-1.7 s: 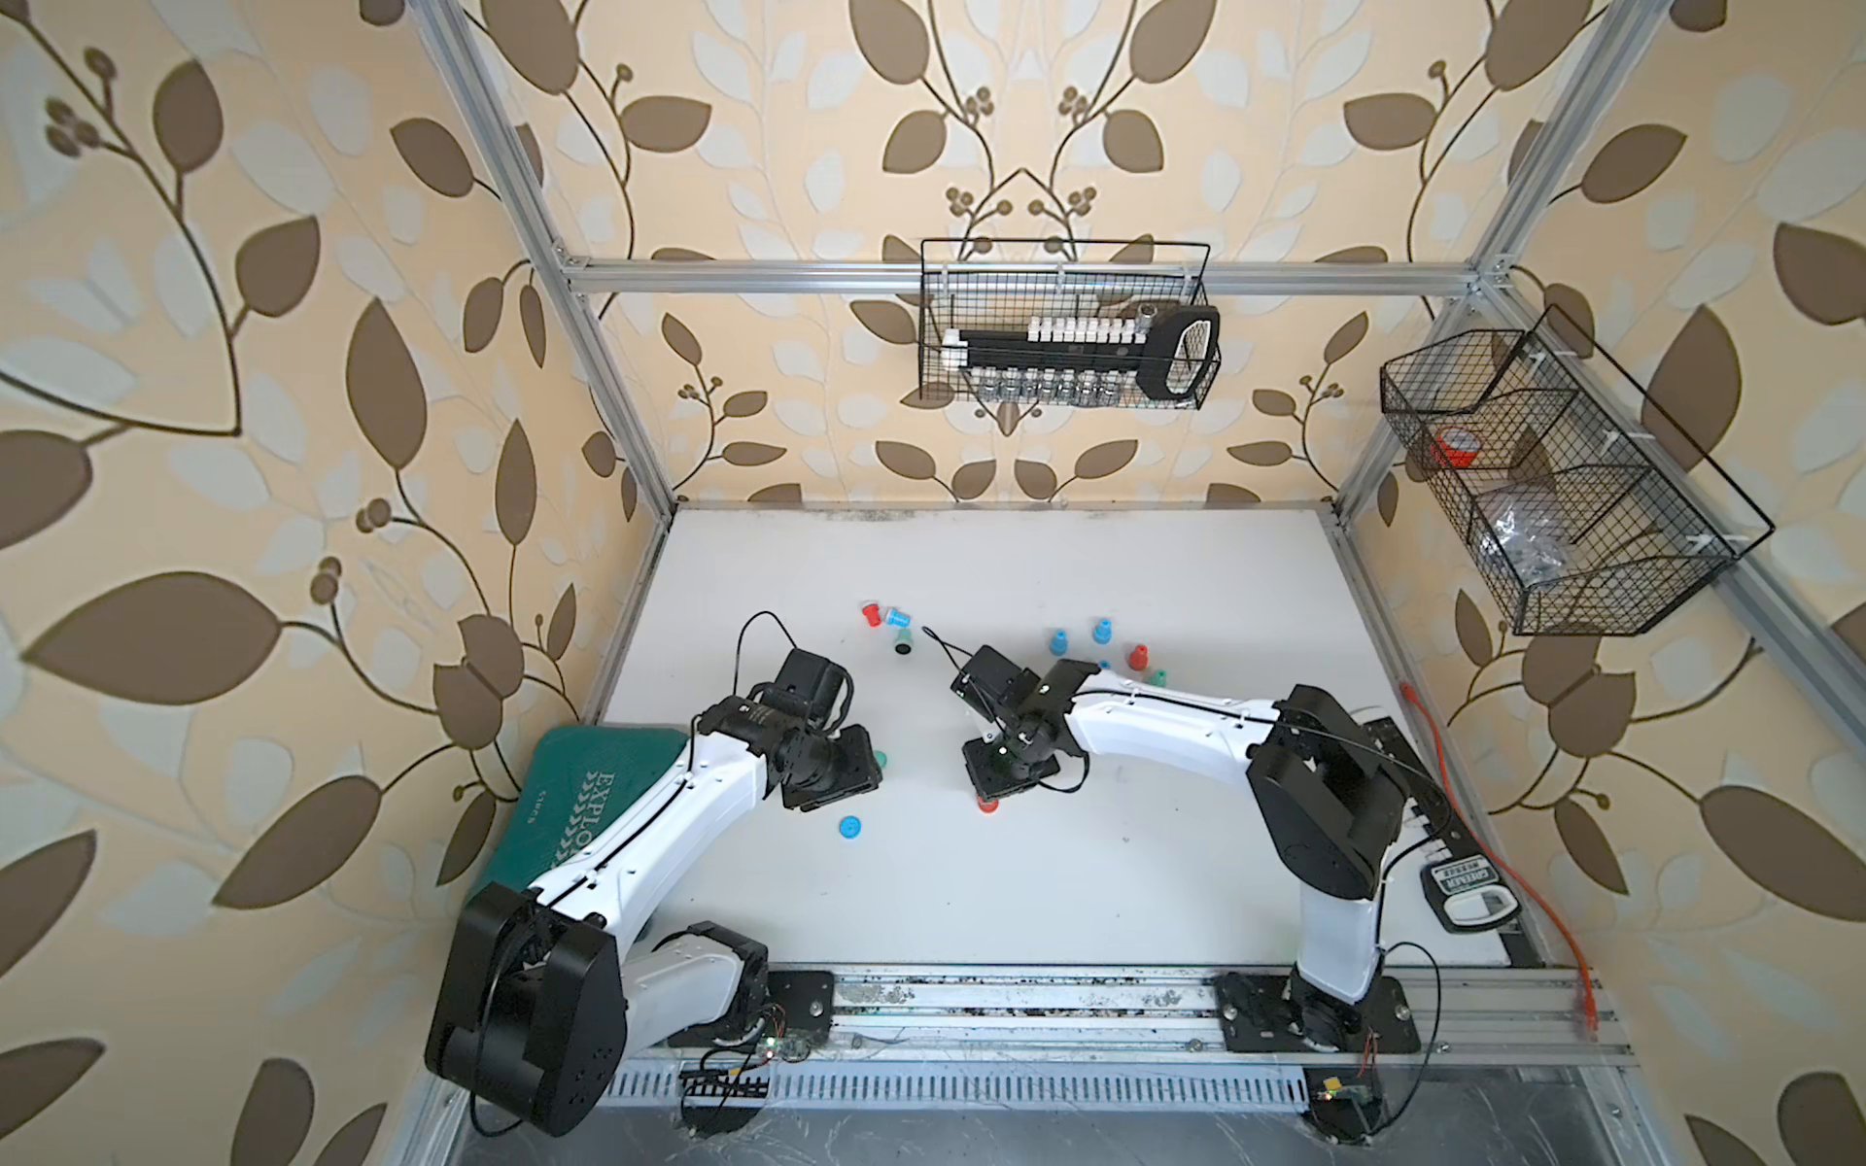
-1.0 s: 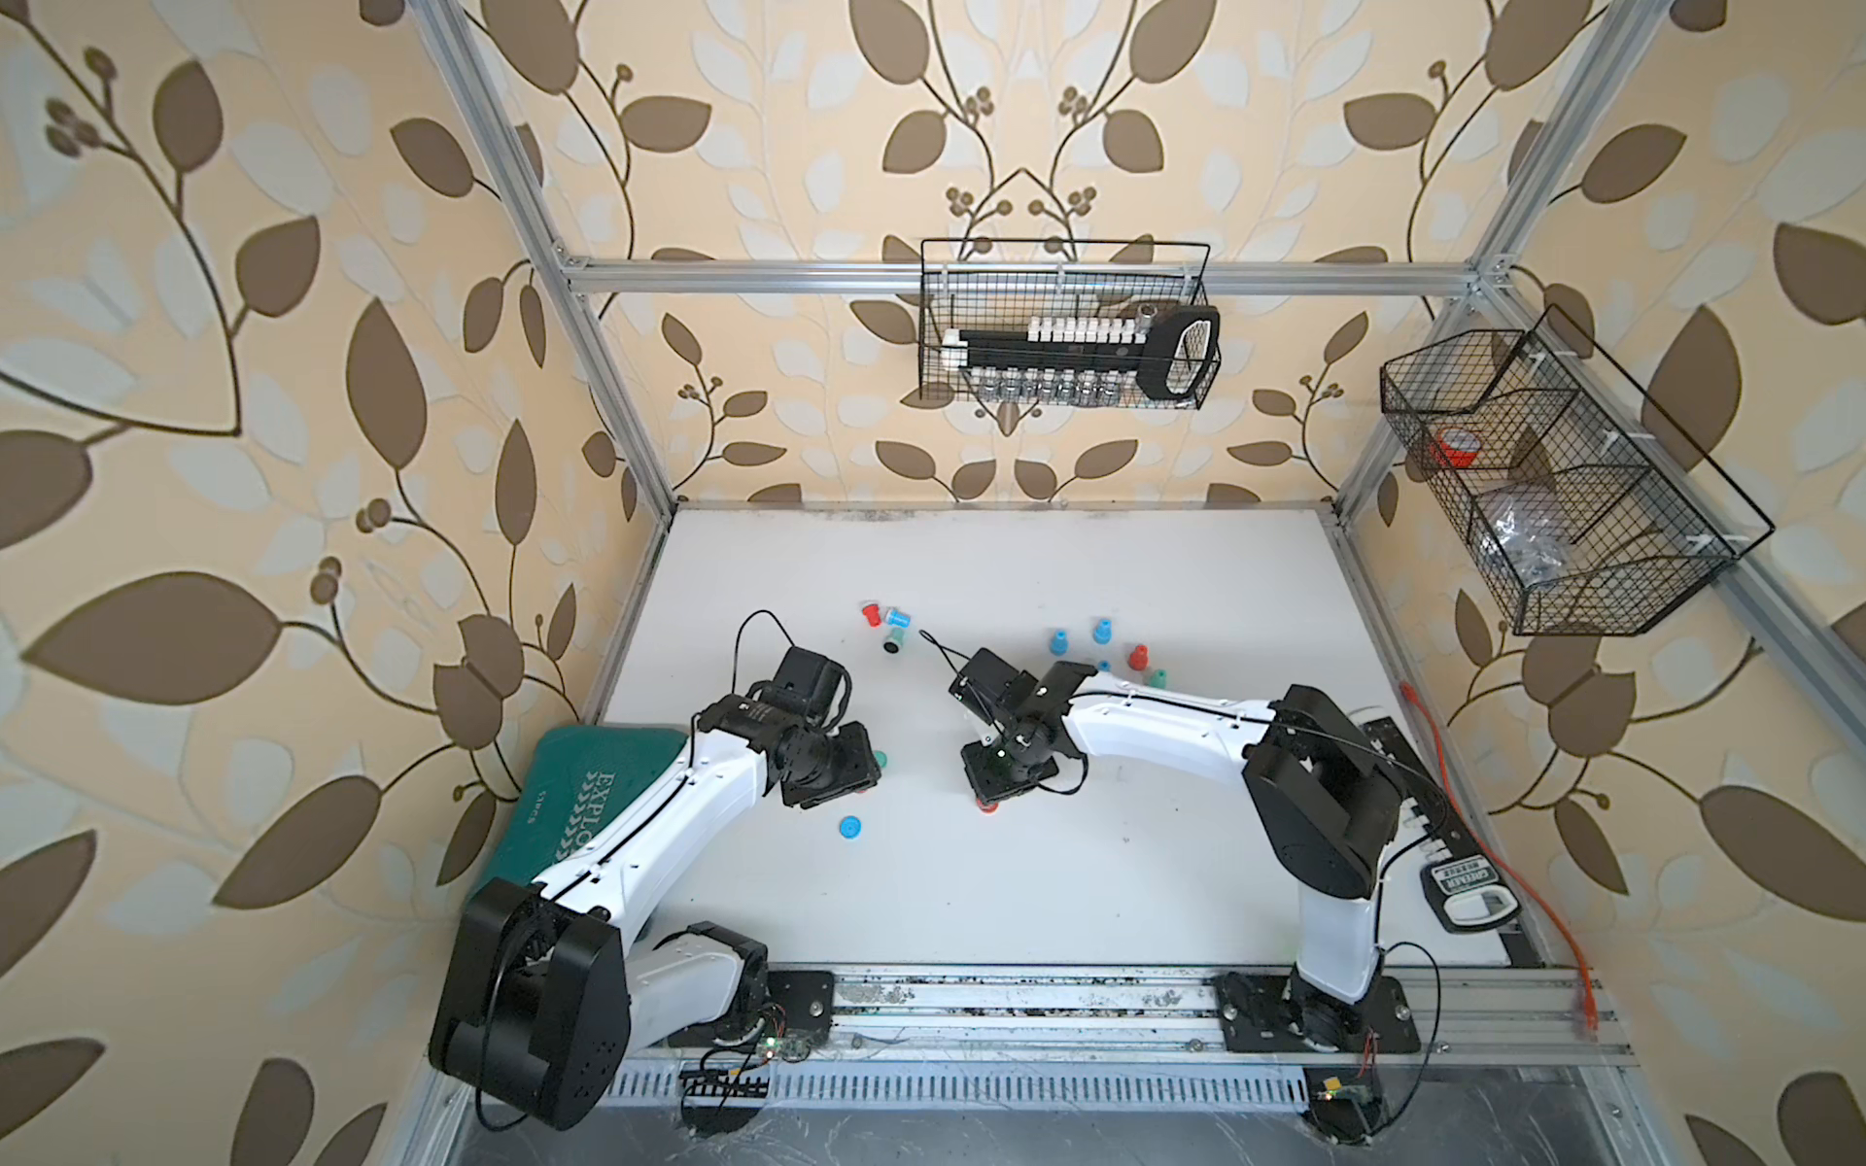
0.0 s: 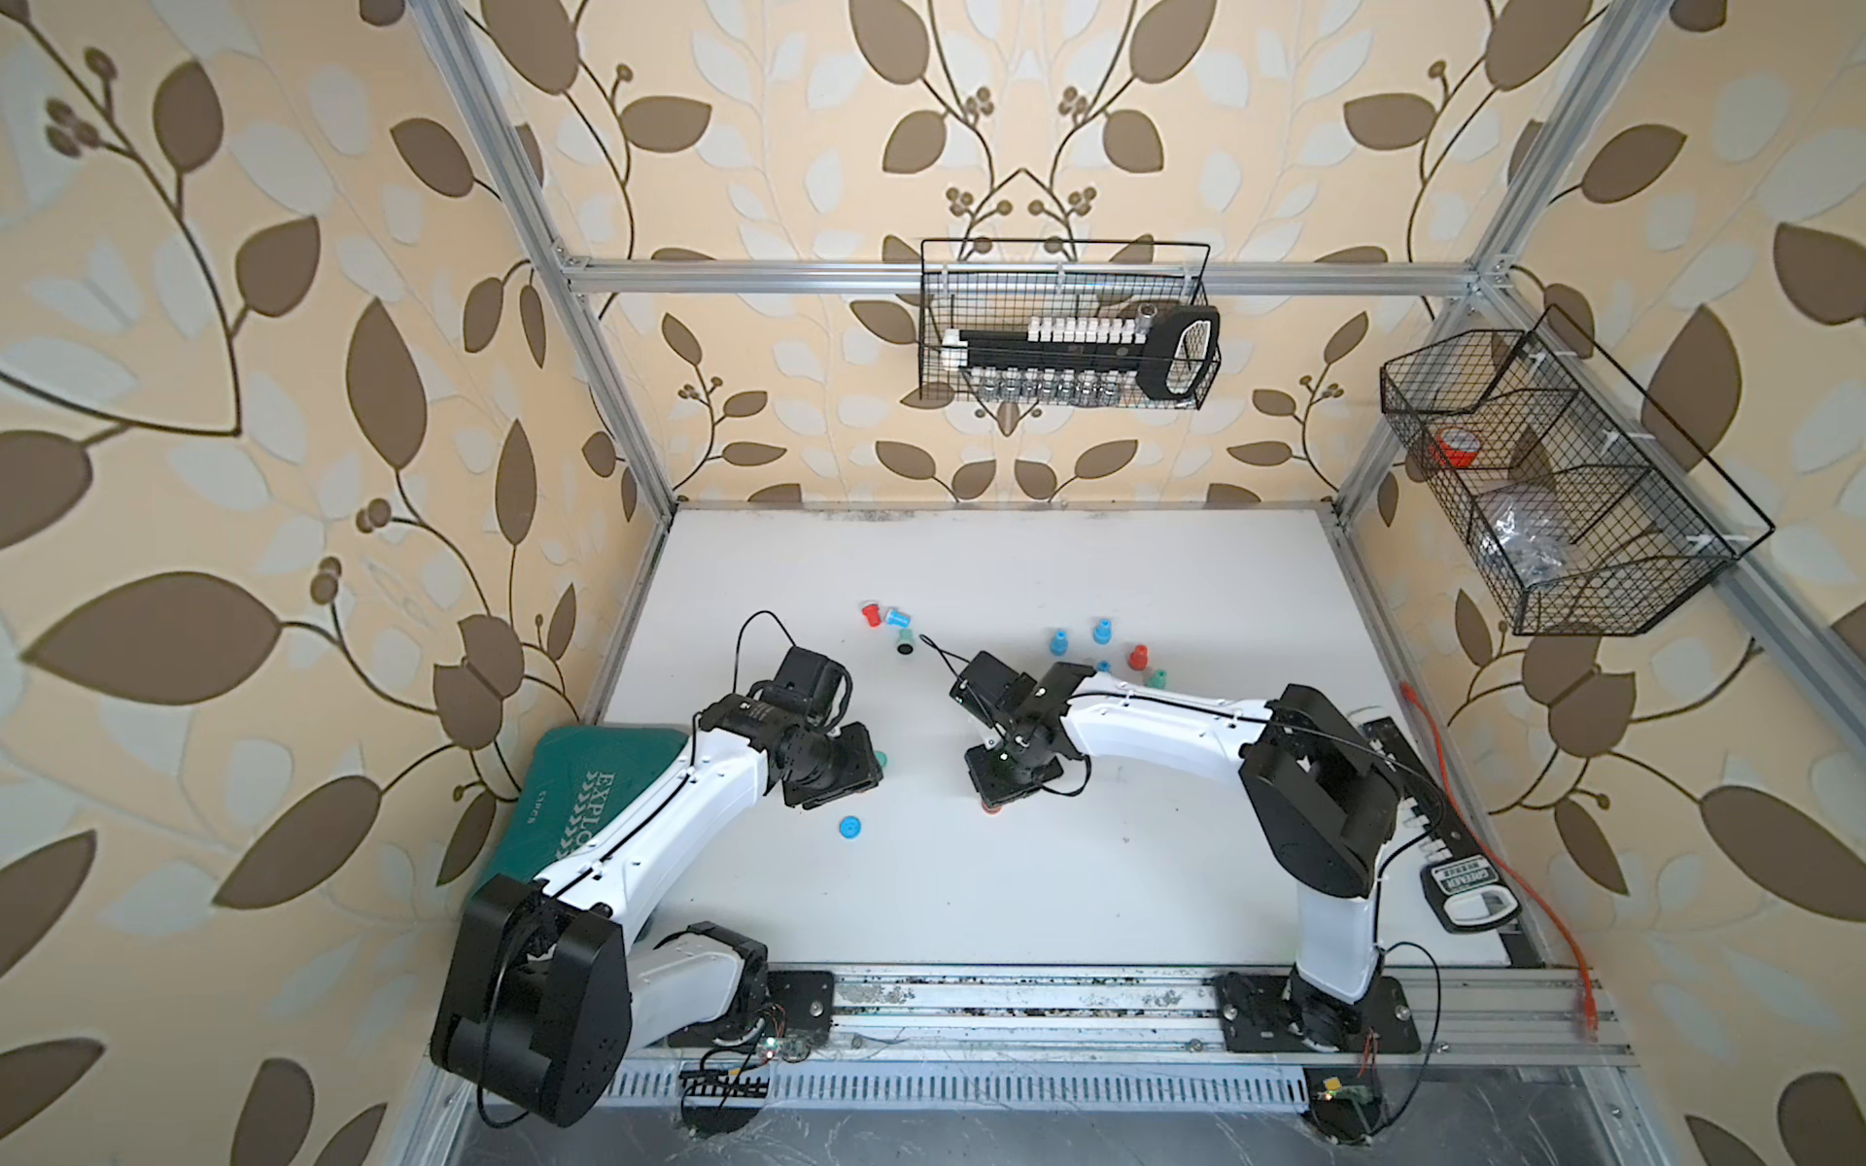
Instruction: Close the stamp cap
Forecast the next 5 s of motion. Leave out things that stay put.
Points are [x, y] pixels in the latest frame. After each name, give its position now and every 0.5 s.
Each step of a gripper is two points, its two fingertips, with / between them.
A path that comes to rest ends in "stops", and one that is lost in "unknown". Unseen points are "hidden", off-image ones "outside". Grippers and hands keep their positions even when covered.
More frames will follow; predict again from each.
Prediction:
red stamp: [991, 799] hidden hidden hidden [1076, 670] stops
red stamp cap: [991, 805] hidden hidden hidden [1076, 676] stops
robot's left gripper: [846, 785]/[878, 774] [845, 785]/[877, 773] [845, 786]/[877, 775] [843, 785]/[876, 774] [841, 784]/[875, 772] [840, 772]/[879, 758] [836, 752]/[875, 736] [851, 602]/[888, 587] [848, 598]/[883, 584] [859, 605]/[892, 593] [861, 612]/[887, 602]
robot's right gripper: [990, 794]/[997, 792] [992, 796]/[998, 793] [990, 790]/[997, 787] [1041, 700]/[1047, 698] [1073, 662]/[1080, 661] [1072, 674]/[1090, 670] [1061, 646]/[1086, 640] [1068, 625]/[1100, 619] [1087, 641]/[1118, 637] [1089, 652]/[1120, 649] [1098, 656]/[1129, 654]

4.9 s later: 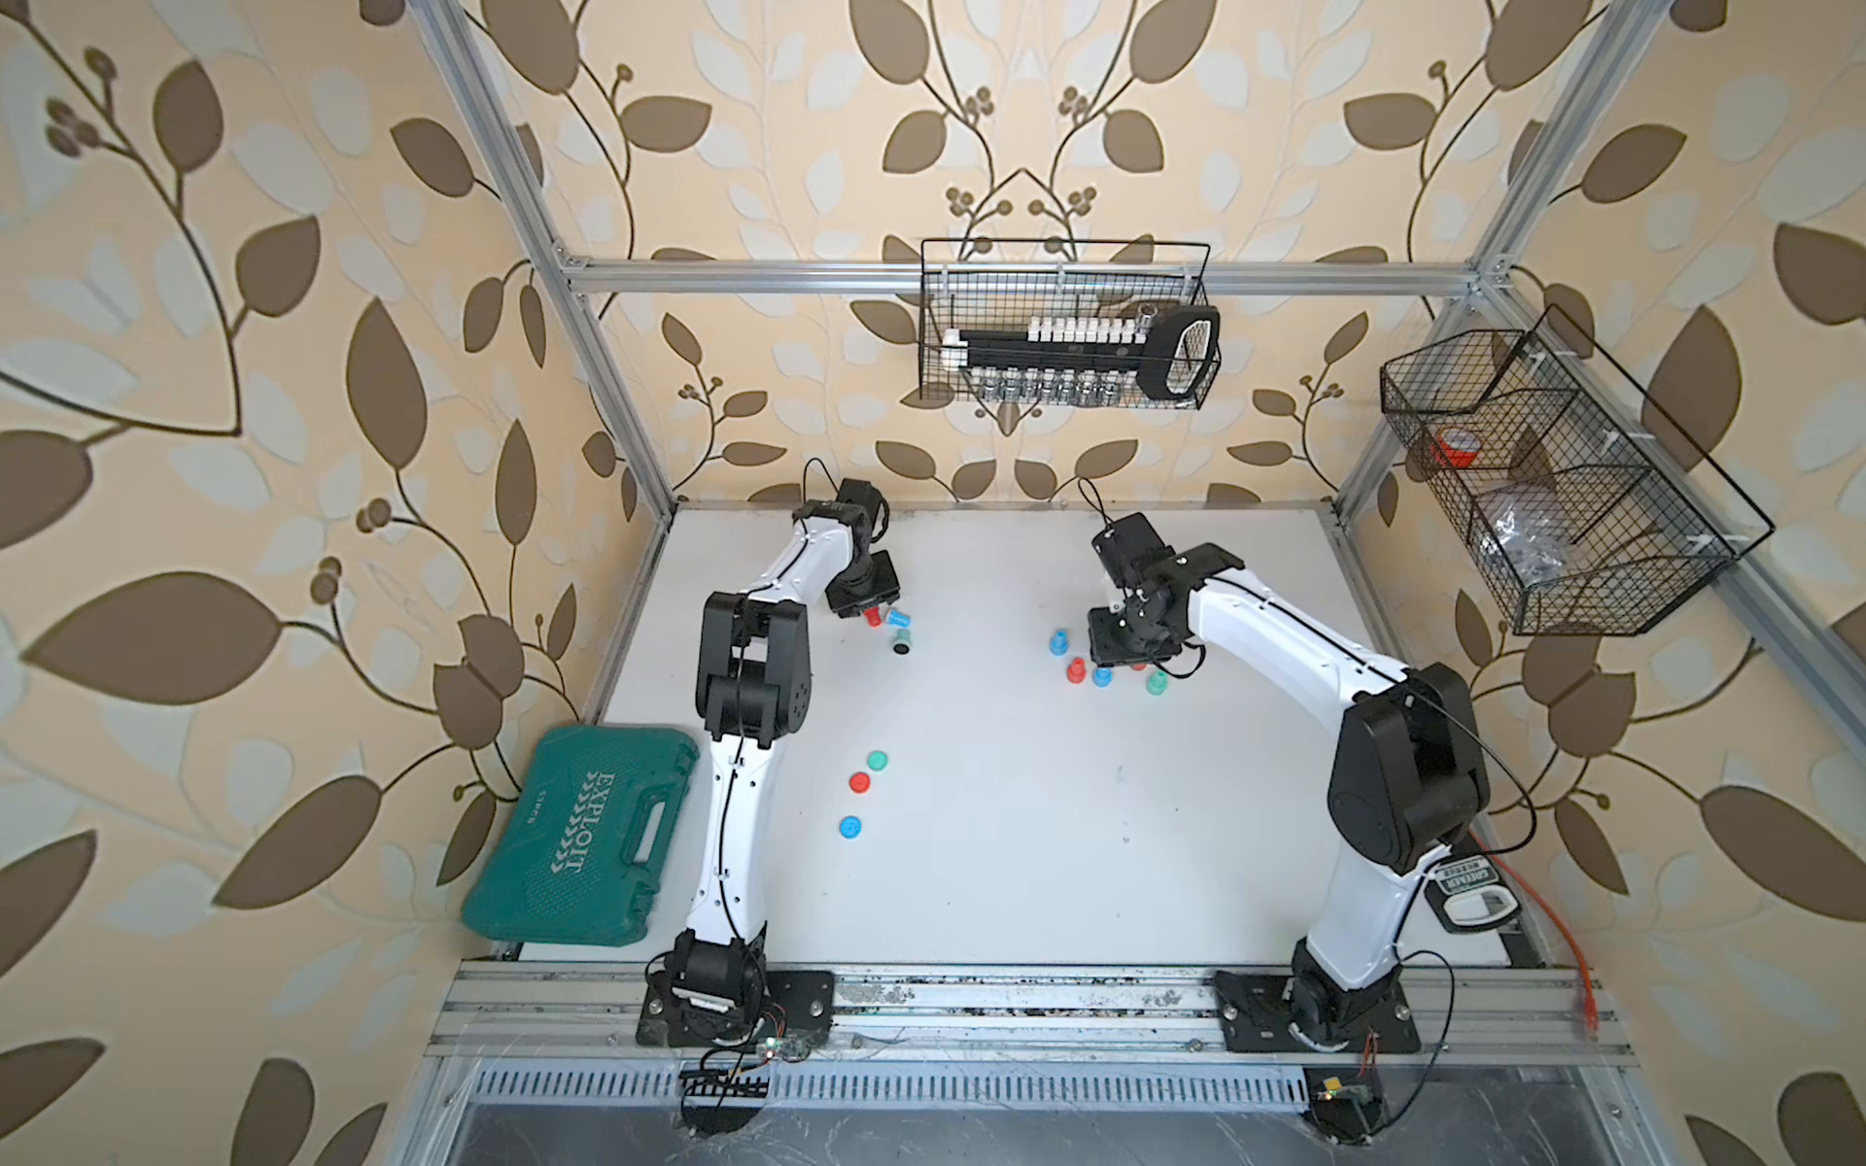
red stamp: [872, 612] [868, 623] [864, 634] [876, 673] [893, 703] [911, 732] [922, 749] [924, 749] [951, 747] [996, 750] [1023, 754]
robot's left gripper: [861, 611]/[888, 601] [866, 611]/[879, 606] [857, 634]/[872, 628] [883, 705]/[894, 690] [900, 741]/[907, 722] [911, 750]/[918, 731] [914, 752]/[921, 733] [917, 752]/[923, 733] [901, 775]/[922, 721] [834, 765]/[853, 740] [852, 758]/[874, 740]
robot's right gripper: [1097, 655]/[1128, 653] [1098, 656]/[1129, 654] [1074, 634]/[1111, 636] [970, 755]/[1001, 753] [940, 754]/[967, 755] [923, 760]/[950, 760] [920, 754]/[939, 754] [925, 753]/[931, 752] [946, 750]/[952, 750] [1006, 753]/[1013, 752] [1028, 761]/[1034, 759]

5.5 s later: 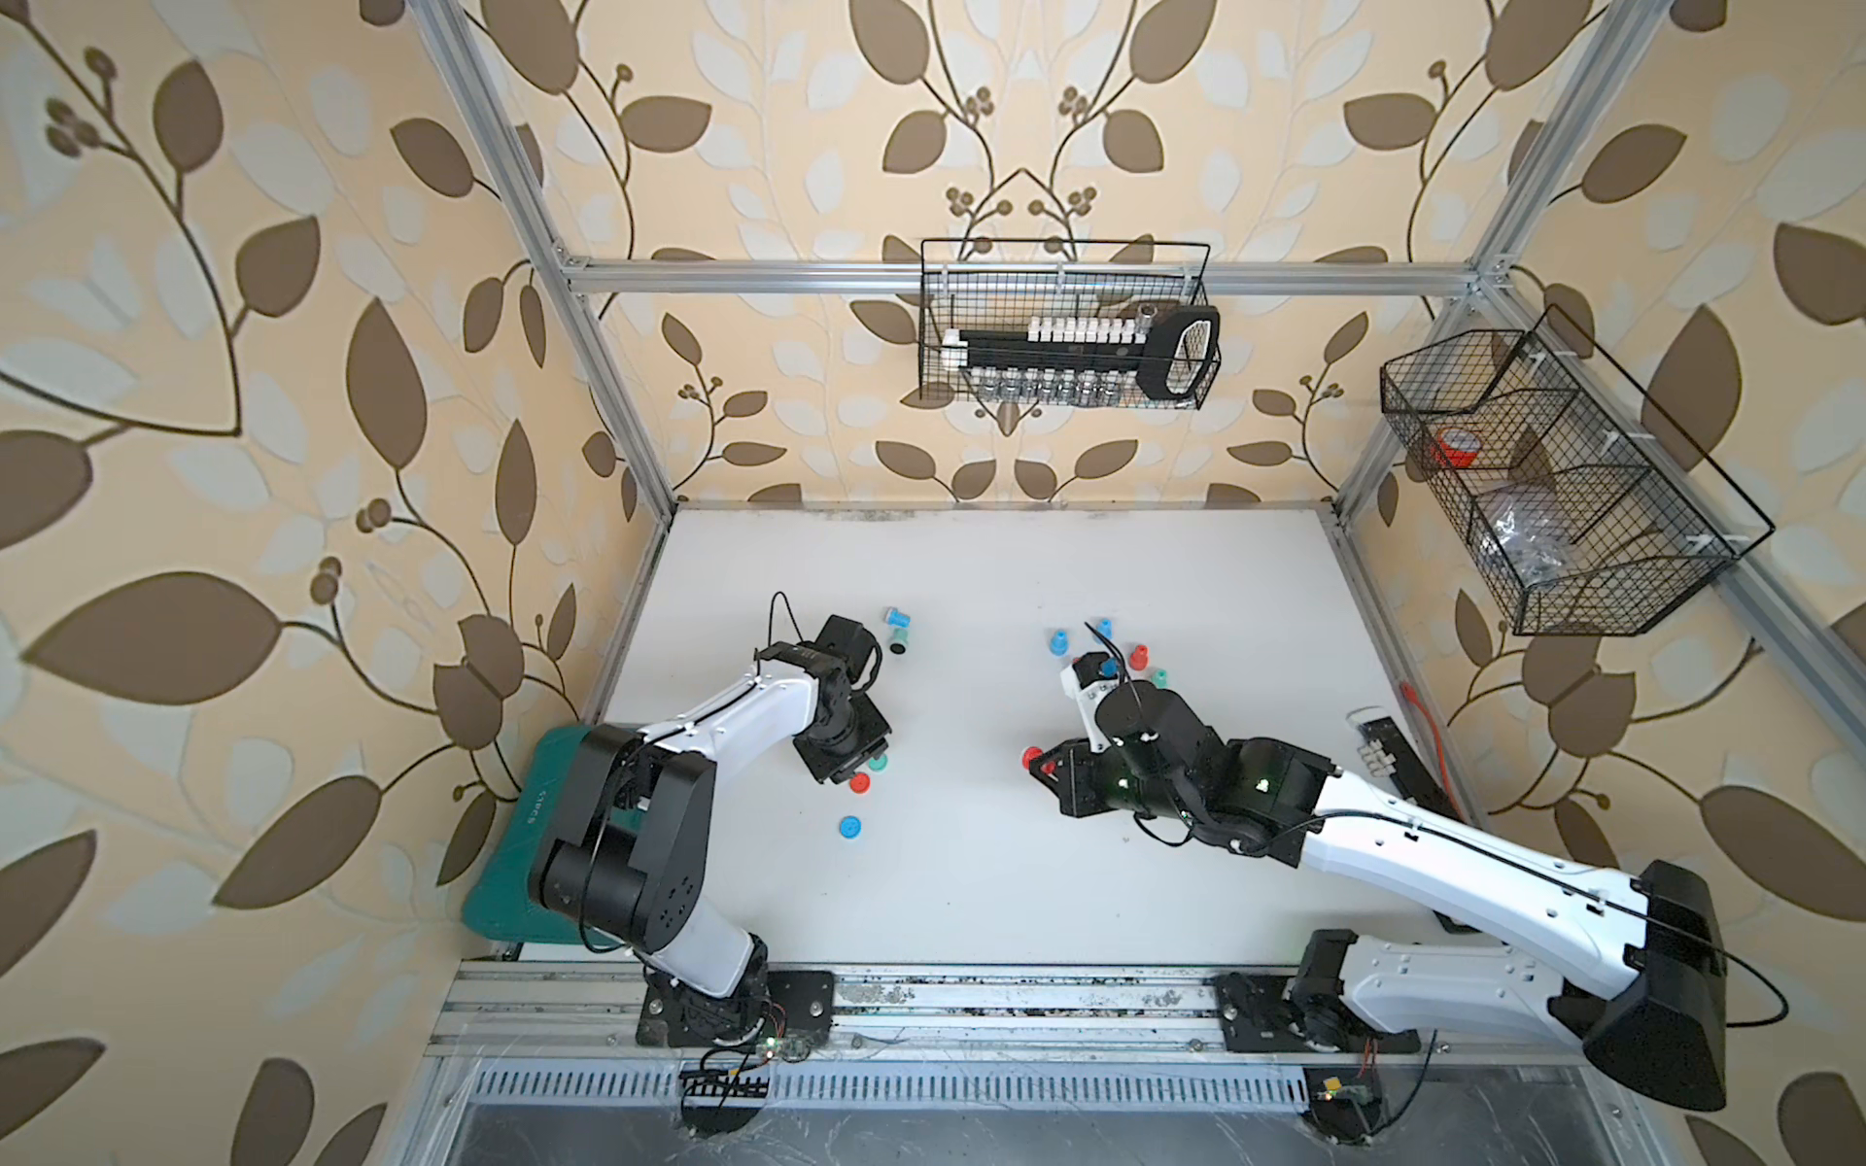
red stamp: [1035, 758] [1040, 753] [1043, 752] [1046, 756] [1054, 755] [1064, 747] [1074, 739] [1028, 746] [962, 758] hidden hidden
red stamp cap: [860, 781] [860, 781] [860, 781] [860, 781] [875, 791] [912, 816] [949, 840] stops
robot's left gripper: [855, 771]/[874, 756] [866, 784]/[885, 772] [865, 783]/[884, 771] [864, 777]/[884, 765] [863, 780]/[882, 770] [878, 790]/[897, 781] [957, 841]/[981, 833] [959, 814]/[995, 801] [816, 775]/[846, 750] [791, 785]/[818, 759] [793, 784]/[820, 759]
robot's right gripper: [1037, 767]/[1044, 766] [1043, 760]/[1049, 759] [1047, 758]/[1054, 758] [1050, 764]/[1057, 763] [1052, 764]/[1059, 764] [1058, 761]/[1065, 760] [1075, 749]/[1081, 748] [1093, 742]/[1100, 741] [968, 761]/[976, 759] [948, 836]/[955, 832] [954, 849]/[961, 846]

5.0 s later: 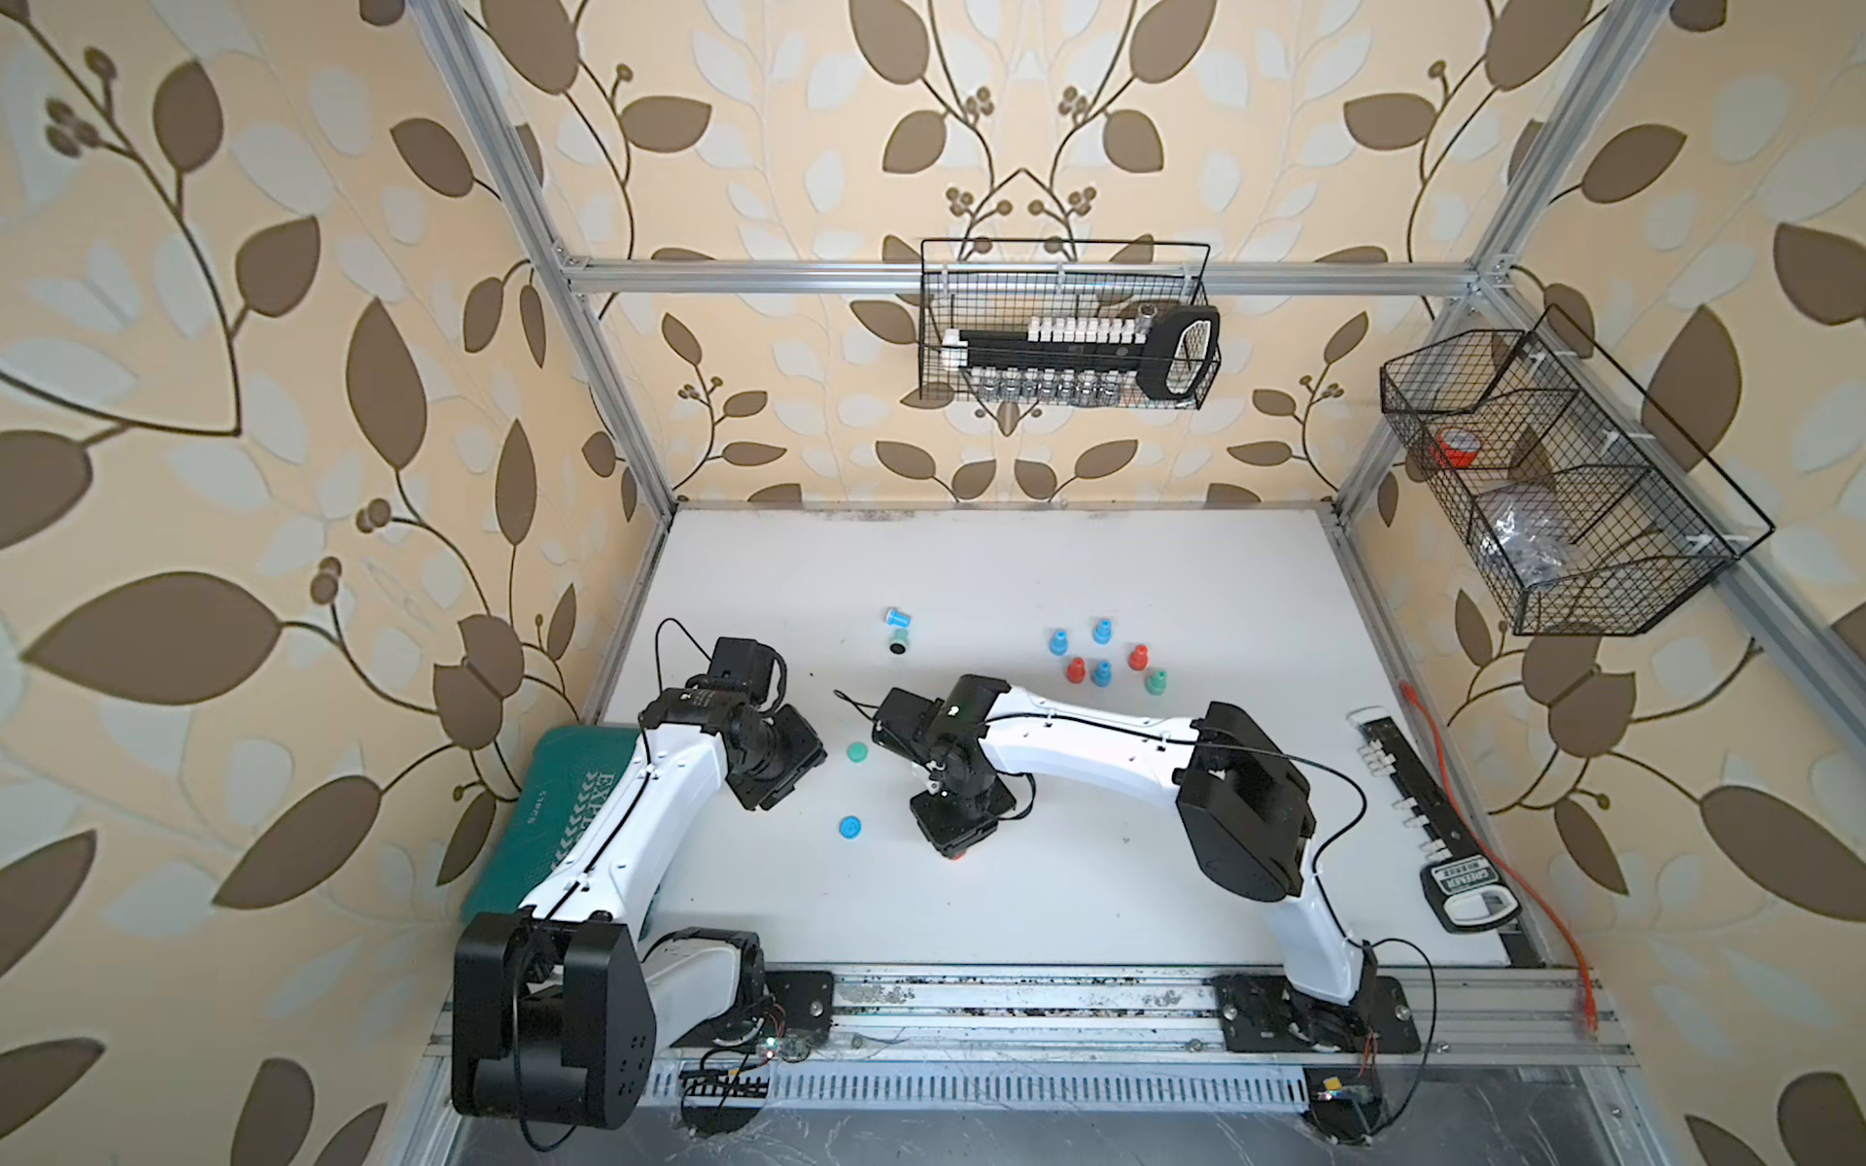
red stamp: hidden [956, 837] [956, 837] [956, 837] [966, 844] [975, 848] [994, 835] [1039, 793] [1099, 735] [1111, 723] [1111, 723]
red stamp cap: [956, 845] [956, 845] [956, 845] [956, 845] [968, 850] [976, 854] [994, 840] [1039, 800] [1099, 743] [1111, 732] [1111, 732]
robot's left gripper: [793, 784]/[820, 759] [796, 782]/[823, 758] [797, 783]/[823, 758] [798, 781]/[823, 757] [798, 779]/[822, 755] [798, 779]/[822, 756] [797, 779]/[821, 756] [796, 777]/[822, 753] [799, 762]/[826, 736] [803, 737]/[835, 708] [877, 633]/[915, 618]
robot's right gripper: [954, 849]/[961, 846] [956, 844]/[963, 841] [958, 841]/[964, 837] [959, 842]/[965, 838] [970, 848]/[976, 843] [977, 852]/[984, 847] [979, 850]/[985, 846] [1078, 759]/[1085, 758] [1106, 728]/[1125, 724] [1091, 693]/[1126, 684] [1108, 656]/[1151, 650]

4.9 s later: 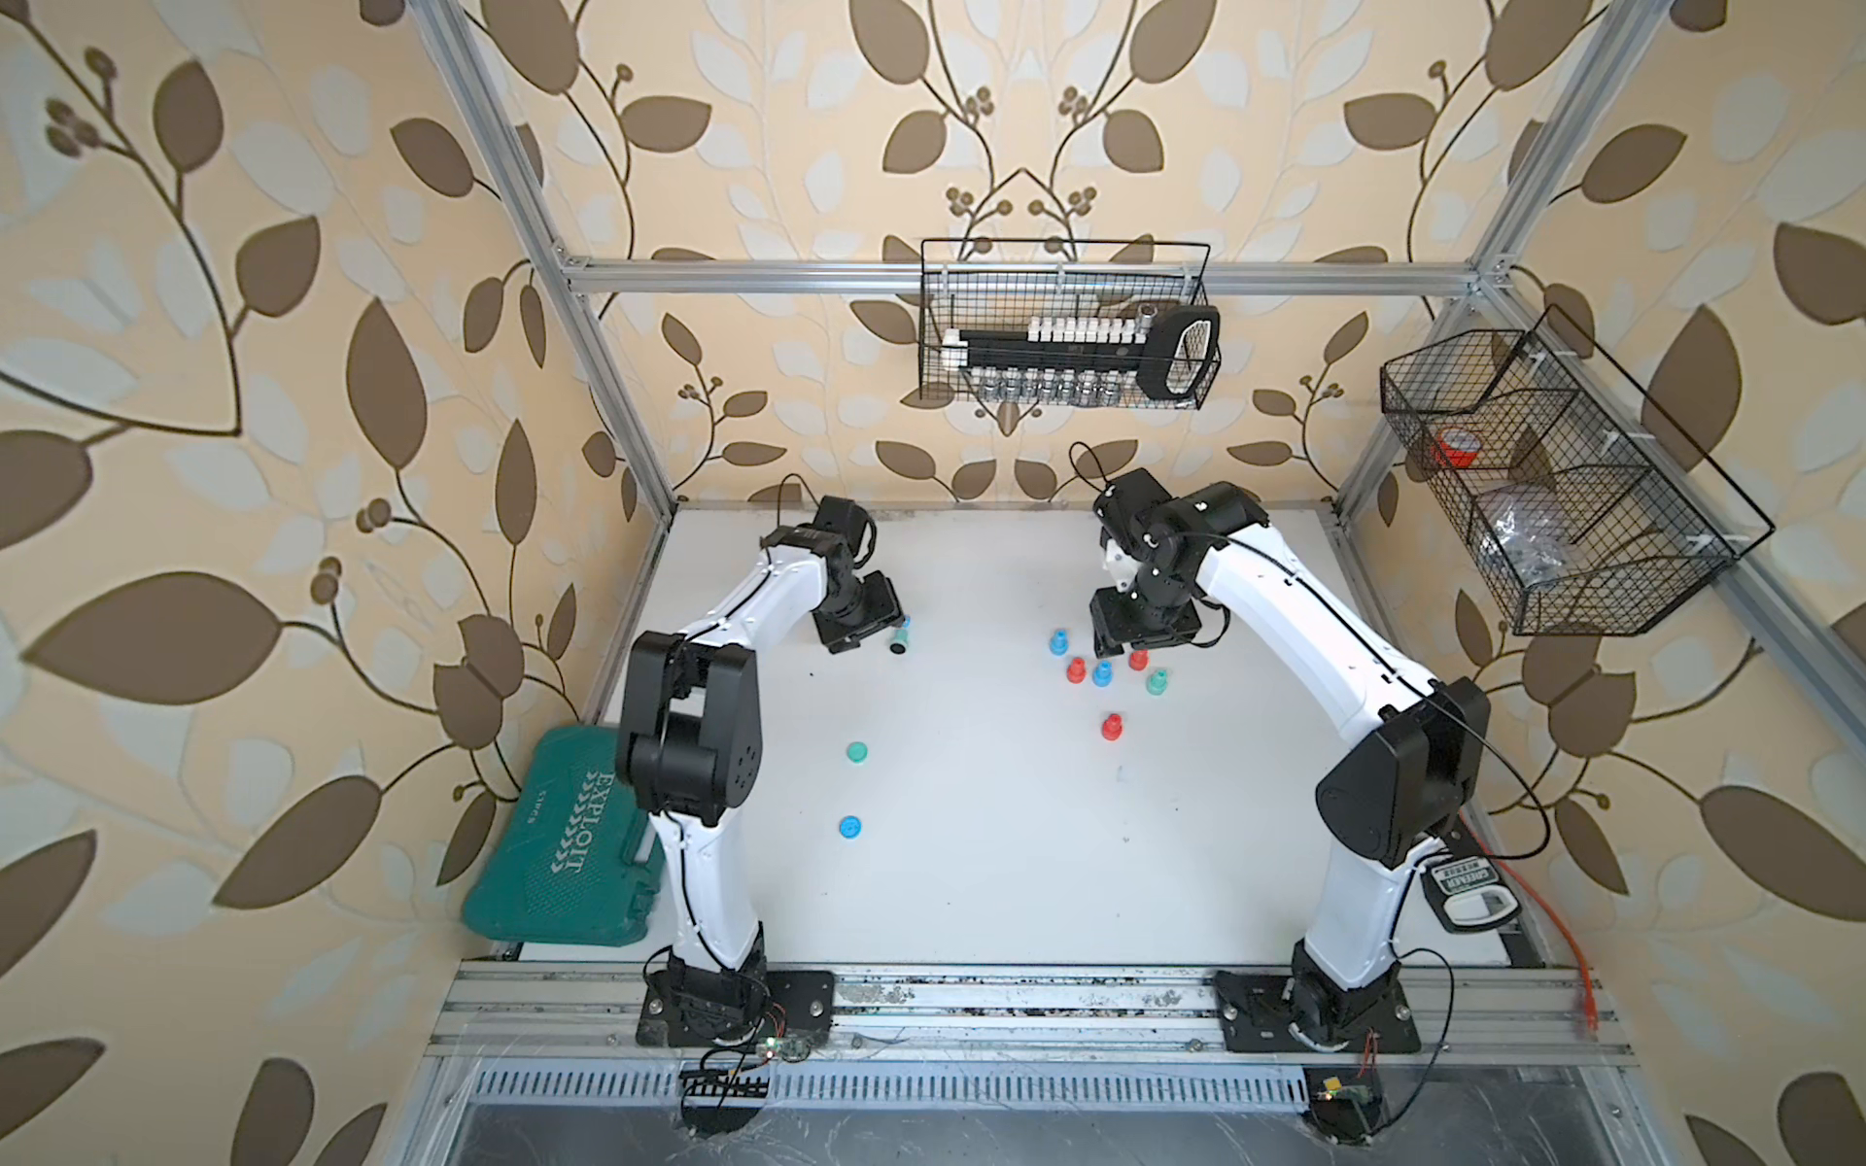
green stamp: [898, 641] [898, 641] [898, 641] [893, 663] hidden hidden hidden hidden hidden hidden [994, 799]
robot's left gripper: [862, 642]/[900, 624] [883, 632]/[919, 623] [888, 648]/[918, 641] [894, 647]/[909, 644] [888, 691]/[906, 691] [946, 758]/[964, 766] [961, 777]/[978, 787] [963, 778]/[981, 788] [961, 782]/[979, 792] [960, 783]/[978, 794] [932, 765]/[981, 792]
robot's right gripper: [1103, 653]/[1145, 646] [1131, 675]/[1174, 671] [1126, 671]/[1168, 668] [1127, 672]/[1168, 669] [1096, 673]/[1131, 680] [1039, 706]/[1063, 717] [989, 744]/[1013, 752] [966, 773]/[985, 781] [965, 778]/[971, 781] [967, 781]/[970, 783] [990, 787]/[995, 789]

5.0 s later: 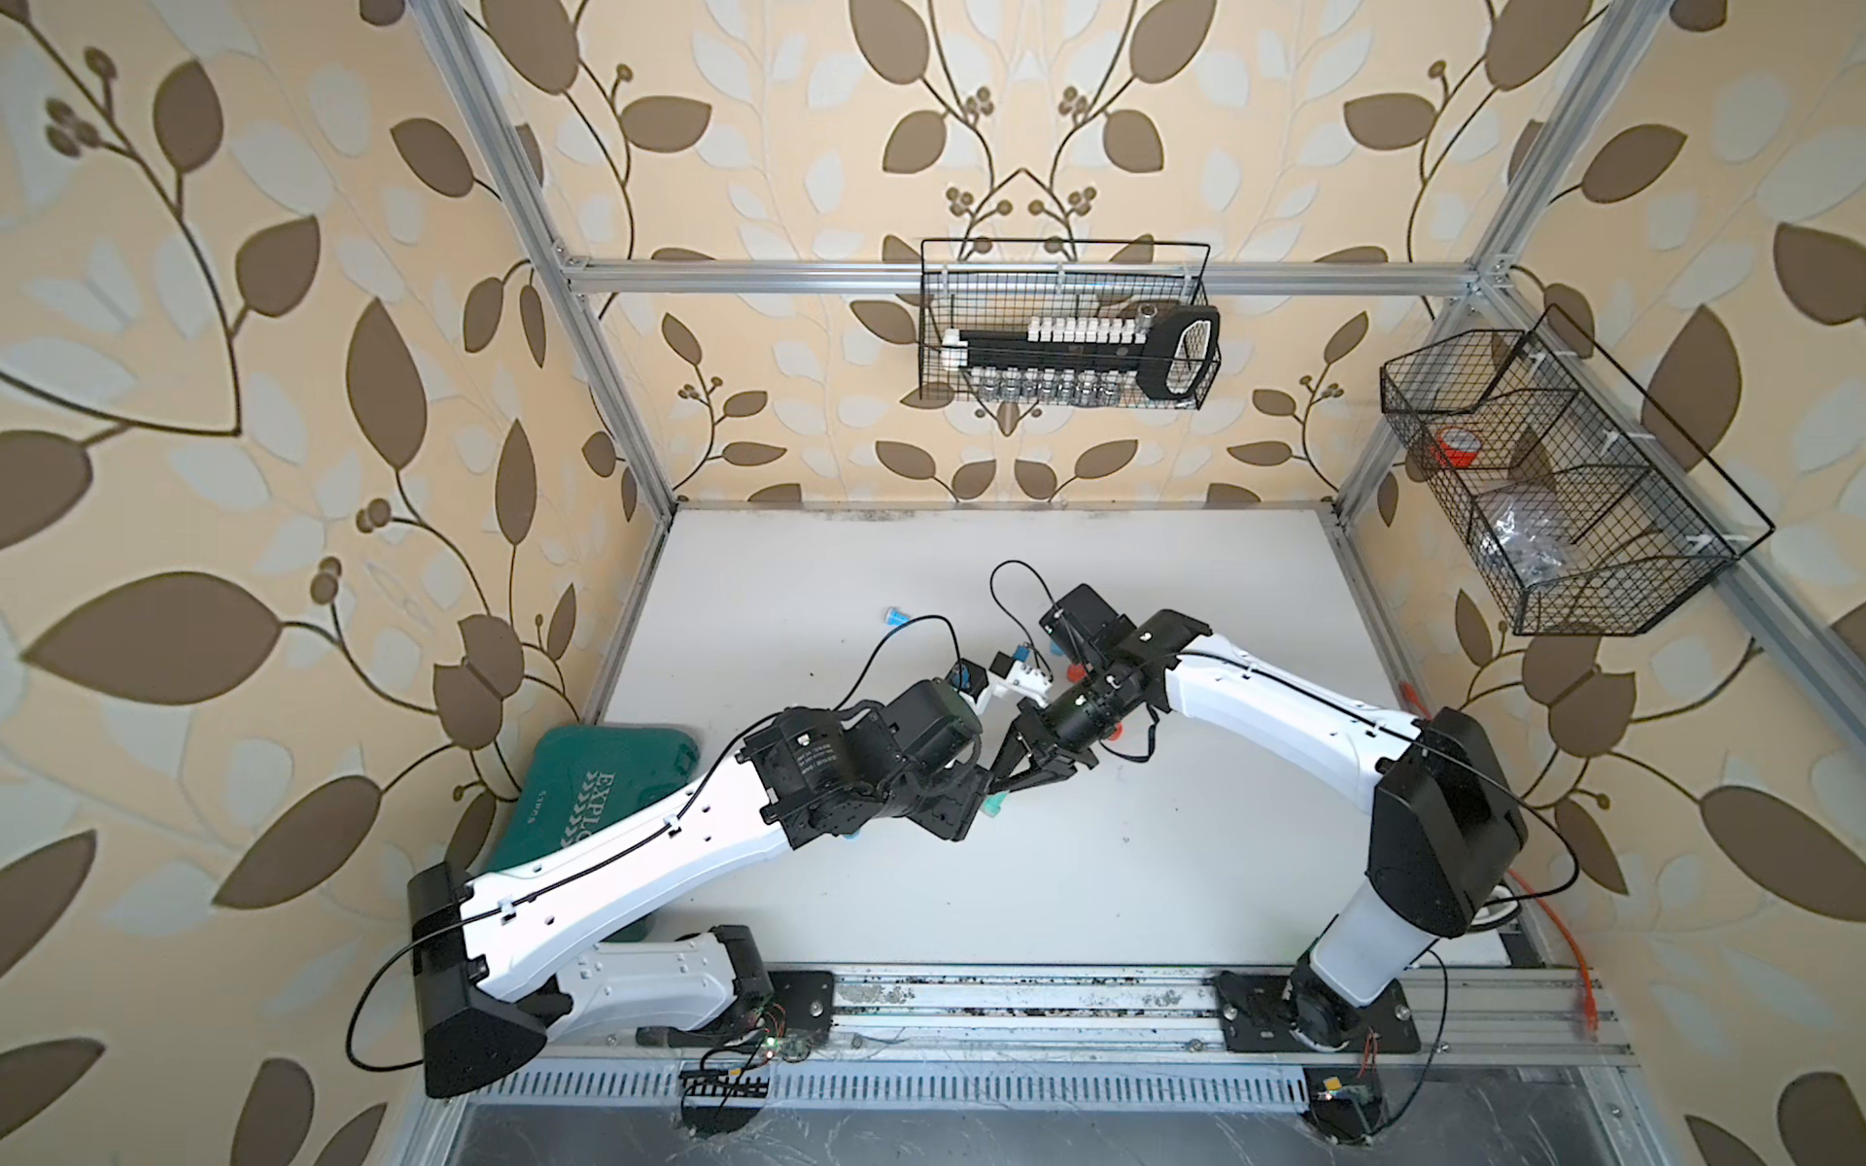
green stamp: [994, 799] [1050, 746] [1056, 742] [1063, 738] [1065, 733] [1067, 727] [1092, 706] [1102, 717] [1029, 767] hidden hidden
green stamp cap: hidden hidden hidden [857, 752] [872, 757] [891, 763] [972, 799] stops
robot's left gripper: [932, 765]/[981, 792] [829, 744]/[859, 743] [858, 754]/[883, 753] [860, 748]/[884, 747] [863, 752]/[885, 751] [885, 760]/[906, 759] [985, 798]/[1014, 802] [955, 764]/[992, 765] [847, 737]/[882, 724] [835, 742]/[869, 728] [833, 744]/[866, 730]
robot's right gripper: [990, 787]/[995, 789] [1048, 734]/[1054, 734] [1052, 736]/[1058, 736] [1060, 726]/[1066, 727] [1063, 723]/[1069, 724] [1064, 712]/[1070, 713] [1087, 695]/[1093, 696] [1100, 704]/[1106, 705] [1026, 756]/[1033, 754] [986, 778]/[993, 775] [981, 778]/[988, 776]

